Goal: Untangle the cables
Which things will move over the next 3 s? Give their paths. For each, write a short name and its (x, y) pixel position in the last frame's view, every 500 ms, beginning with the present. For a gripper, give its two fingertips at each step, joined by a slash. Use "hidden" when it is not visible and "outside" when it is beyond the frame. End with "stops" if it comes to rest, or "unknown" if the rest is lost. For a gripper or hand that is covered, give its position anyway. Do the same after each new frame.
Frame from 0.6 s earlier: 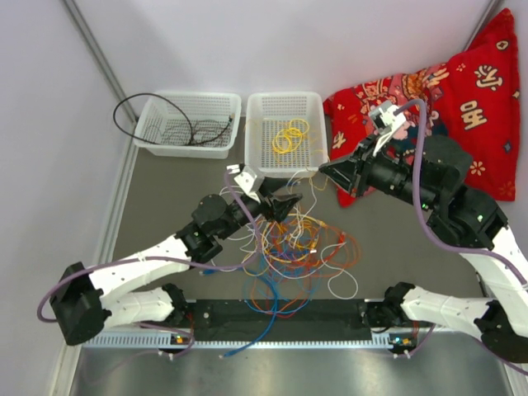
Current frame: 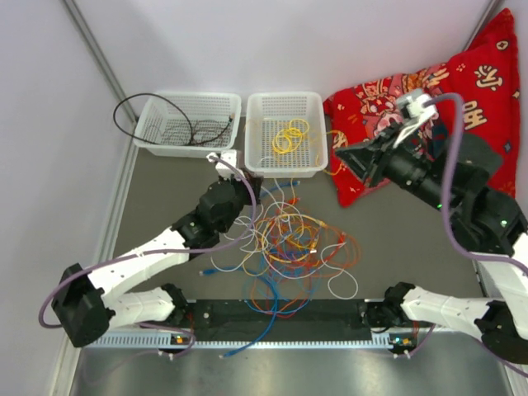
thin yellow cable: (314, 175) (363, 128) (308, 95) (284, 119) (262, 141) (258, 147) (257, 148)
white cable: (269, 228) (259, 228) stops
robot's left gripper: (261, 178)/(261, 178) (227, 241)/(227, 241) (226, 249)/(226, 249) (226, 245)/(226, 245) (226, 246)/(226, 246) (218, 246)/(234, 241) (211, 236)/(237, 227)
robot's right gripper: (337, 149)/(337, 149) (411, 59)/(411, 59) (321, 53)/(321, 53) (298, 65)/(298, 65) (280, 108)/(305, 106) (289, 123)/(318, 119) (297, 211)/(323, 203)

